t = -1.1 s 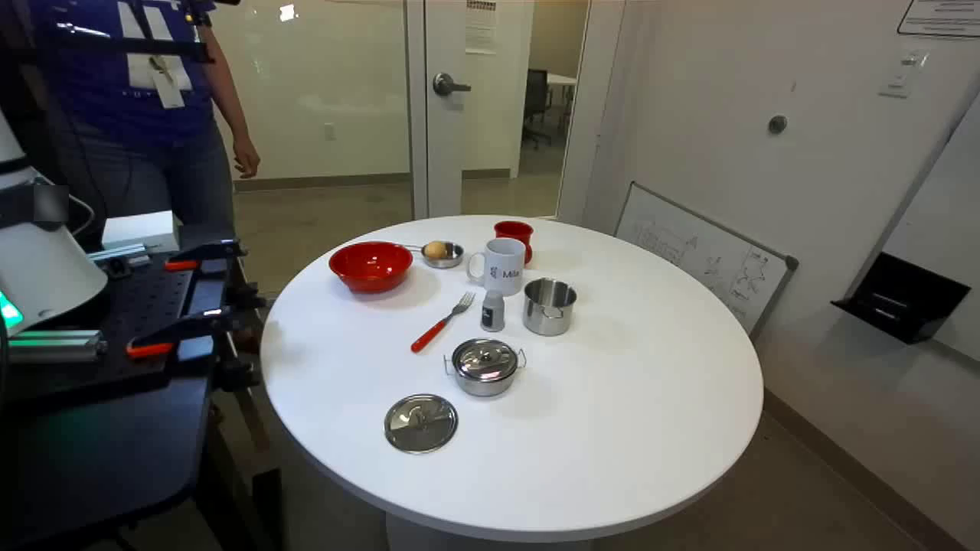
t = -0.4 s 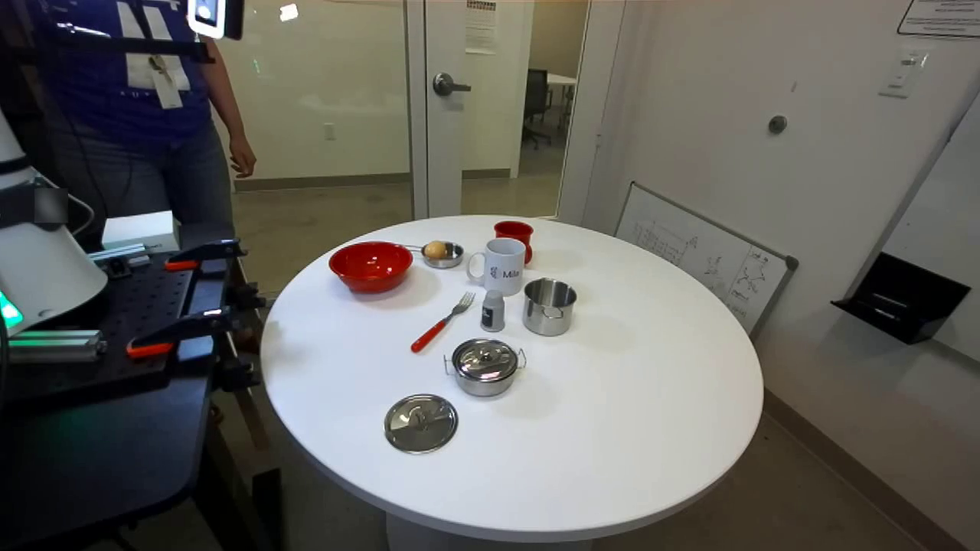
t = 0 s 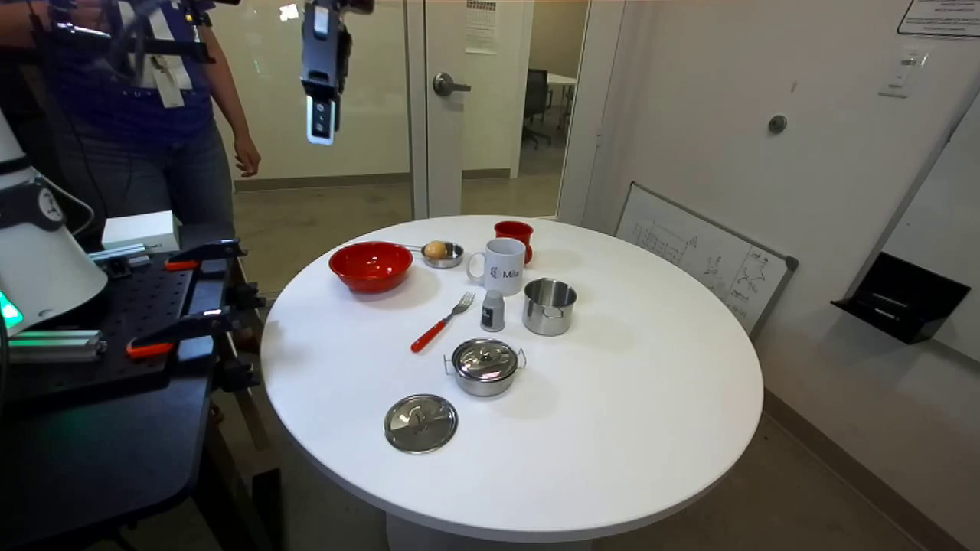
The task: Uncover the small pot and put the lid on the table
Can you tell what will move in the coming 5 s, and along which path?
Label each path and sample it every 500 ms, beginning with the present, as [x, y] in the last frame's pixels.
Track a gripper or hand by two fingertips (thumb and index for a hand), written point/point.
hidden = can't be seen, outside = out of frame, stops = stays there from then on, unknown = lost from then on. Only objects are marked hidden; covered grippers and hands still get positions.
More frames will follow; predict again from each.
human hand on the left: [104, 12]/[112, 26] outside outside [40, 17]/[49, 32] [41, 20]/[50, 35] [43, 24]/[50, 38] [42, 21]/[50, 35] [40, 17]/[49, 31] stops
gripper: [320, 142]/[328, 131] [395, 226]/[399, 201] [399, 237]/[405, 211] [434, 293]/[440, 259] [466, 324]/[468, 287] [484, 356]/[486, 317] [488, 373]/[493, 332] [487, 369]/[492, 329] [482, 369]/[490, 330] [481, 365]/[487, 343] [483, 359]/[485, 351]

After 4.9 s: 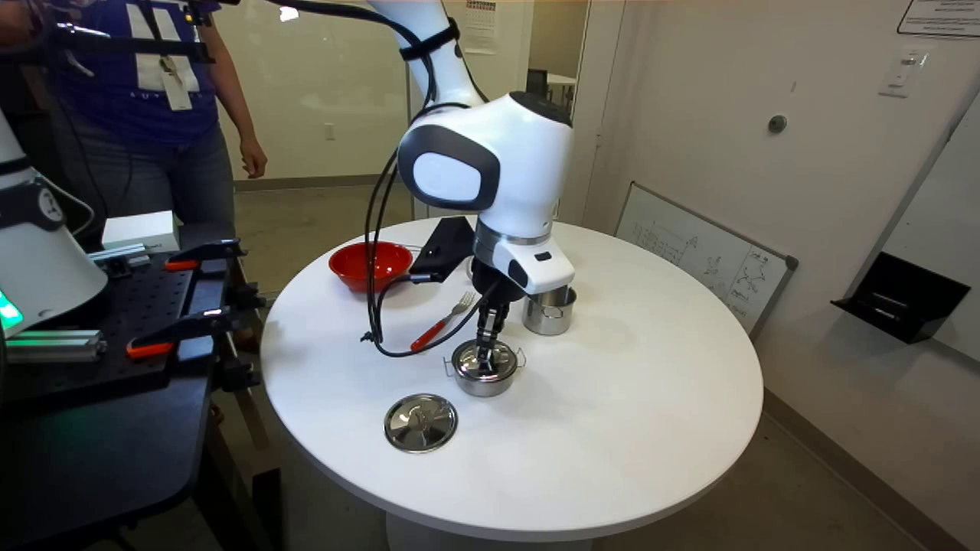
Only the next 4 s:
small steel pot lid: [484, 360] [489, 346] [451, 331] [411, 324] [390, 324] [390, 324] [374, 324] [374, 334] [374, 340]
gripper: [483, 359]/[485, 351] [489, 348]/[491, 341] [453, 318]/[455, 310] [407, 325]/[409, 318] [387, 324]/[389, 316] [391, 322]/[394, 314] [372, 323]/[374, 314] [370, 328]/[375, 313] [374, 340]/[386, 303]

